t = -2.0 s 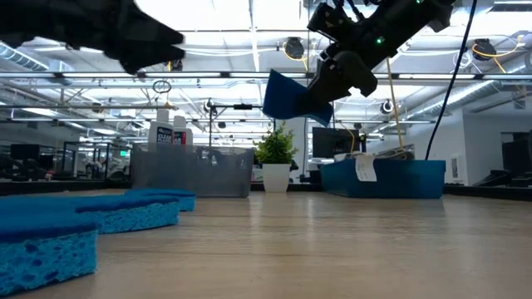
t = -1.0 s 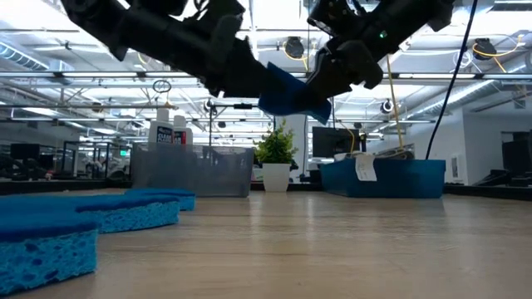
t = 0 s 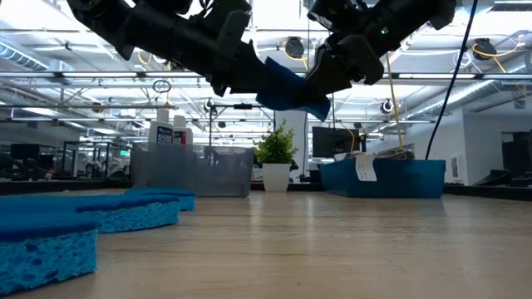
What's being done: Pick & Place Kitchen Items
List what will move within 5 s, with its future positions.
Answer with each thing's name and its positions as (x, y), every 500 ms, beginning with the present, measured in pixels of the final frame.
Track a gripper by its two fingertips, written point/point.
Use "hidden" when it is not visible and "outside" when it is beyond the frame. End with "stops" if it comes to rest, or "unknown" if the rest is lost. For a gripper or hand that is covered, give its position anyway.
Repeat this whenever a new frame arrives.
blue sponge: (292, 90) (264, 99) (241, 112) (219, 129) (198, 145) (198, 152) (200, 157) (204, 162) (208, 166) (202, 187) (203, 189)
translucent grey plastic bin: (192, 171) (192, 171) (189, 171) (183, 170) stops
robot's left gripper: (286, 86)/(286, 86) (265, 87)/(266, 86) (223, 120)/(223, 119) (195, 148)/(198, 145) (195, 148)/(198, 146) (190, 153)/(201, 142) (194, 149)/(204, 138) (197, 131)/(206, 121) (211, 146)/(223, 141) (210, 170)/(220, 164) (216, 122)/(215, 105)
robot's right gripper: (289, 103)/(289, 102) (311, 97)/(312, 83) (316, 85)/(318, 69) (315, 84)/(318, 70) stops

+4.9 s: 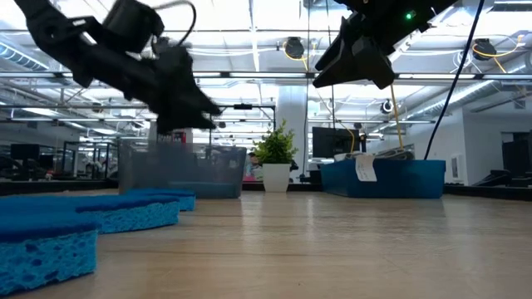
blue sponge: (160, 200) (160, 200) (160, 200) (168, 200) (189, 201) (206, 202) stops
robot's left gripper: (217, 127)/(222, 115) (201, 149)/(202, 141) (202, 133)/(196, 125) (158, 160)/(134, 160) (163, 196)/(138, 204) (237, 159)/(242, 154) (194, 185)/(198, 184) (206, 177)/(209, 176) (216, 179)/(213, 171) (205, 199)/(204, 200) (199, 217)/(198, 218)

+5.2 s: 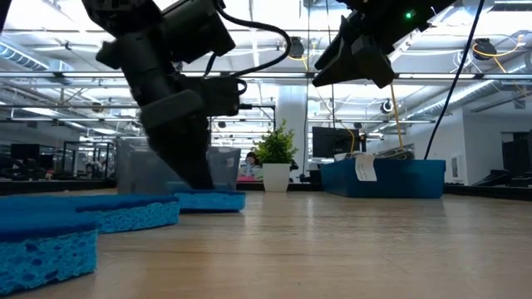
blue sponge: (209, 200) (237, 203) (237, 202) (237, 202) (237, 199) (228, 151) (216, 93) (193, 110) (194, 139) (186, 155) (186, 165)
robot's left gripper: (212, 211)/(212, 211) (250, 169)/(251, 168) (245, 192)/(246, 191) (236, 205)/(234, 203) (238, 198)/(238, 198) (252, 93)/(252, 93) (201, 74)/(201, 74) (177, 93)/(177, 93) (176, 126)/(177, 126) (176, 131)/(180, 129) (174, 136)/(186, 132)

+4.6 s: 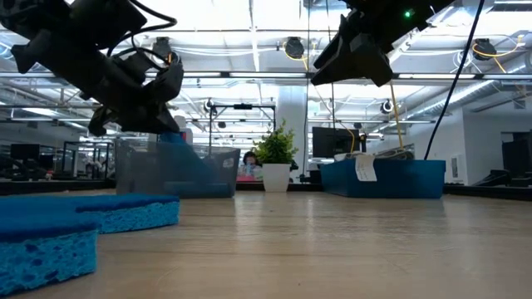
blue sponge: (197, 189) (206, 190) (216, 190) (219, 190) (216, 188) (207, 190) stops
blue sponge: (185, 159) (187, 166) (189, 174) (192, 179) (188, 179) (176, 182) stops
blue sponge: (104, 213) (104, 213) (104, 213) (104, 213) (104, 213) (104, 213) (104, 213) (104, 213) (104, 213) (146, 207) (189, 202)
blue sponge: (35, 248) (35, 248) (35, 248) (35, 248) (35, 248) (35, 248) (35, 248) (35, 248) (35, 248) (122, 229) (209, 211)
translucent grey plastic bin: (177, 169) (186, 170) (194, 170) (198, 170) (195, 170) (188, 170) stops
robot's left gripper: (175, 131)/(180, 129) (177, 137)/(189, 132) (187, 136)/(197, 132) (191, 116)/(195, 107) (184, 158)/(189, 157) (188, 160)/(189, 159) (187, 156)/(194, 152) (189, 93)/(184, 73) (70, 94)/outside (67, 232)/outside (238, 162)/(230, 176)

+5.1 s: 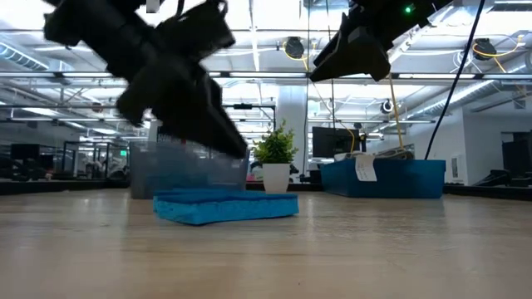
blue sponge: (197, 201) (197, 201) (197, 201) (197, 201) (197, 201) (199, 201) (203, 200) (208, 200) stops
blue sponge: (227, 208) (227, 208) (227, 208) (231, 208) (238, 209) (239, 207) (250, 186) (274, 138) (275, 116) (271, 109) (268, 105)
robot's left gripper: (246, 147)/(242, 156) (203, 55)/(197, 38) (175, 53)/(173, 34) (175, 58)/(174, 40) (175, 57)/(174, 40) (175, 57)/(174, 40) (175, 57)/(174, 39) (175, 58)/(174, 38) (175, 59)/(174, 38) (194, 59)/(190, 37) (227, 71)/(226, 48)
robot's right gripper: (311, 80)/(314, 69) (300, 74)/(300, 69) (272, 143)/(266, 141) (249, 198)/(251, 200) (268, 205)/(265, 214) (288, 227)/(282, 228) (290, 207)/(290, 207) (302, 138)/(302, 138) (298, 114)/(298, 114) (292, 107)/(292, 107) (291, 106)/(291, 106)

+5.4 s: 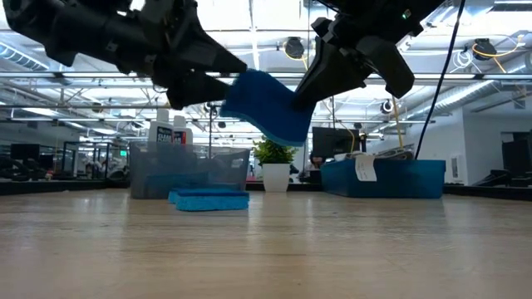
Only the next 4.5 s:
blue sponge: (269, 106) (263, 95) (259, 91) (260, 92) (259, 93) (254, 87) (249, 80) (234, 84) (181, 129) (178, 136)
robot's left gripper: (242, 91)/(245, 66) (244, 92)/(245, 63) (244, 88)/(244, 66) (244, 84)/(244, 71) (244, 82)/(244, 74) (244, 80)/(244, 79) (249, 87)/(249, 84) (219, 66)/(219, 65) (171, 116)/(171, 115) (167, 129)/(168, 126)
robot's right gripper: (291, 106)/(291, 106) (288, 97)/(288, 97) (285, 94)/(285, 94) (285, 94)/(285, 94) (285, 94)/(285, 94) (285, 94)/(285, 94) (296, 65)/(293, 61) (310, 59)/(304, 56) stops

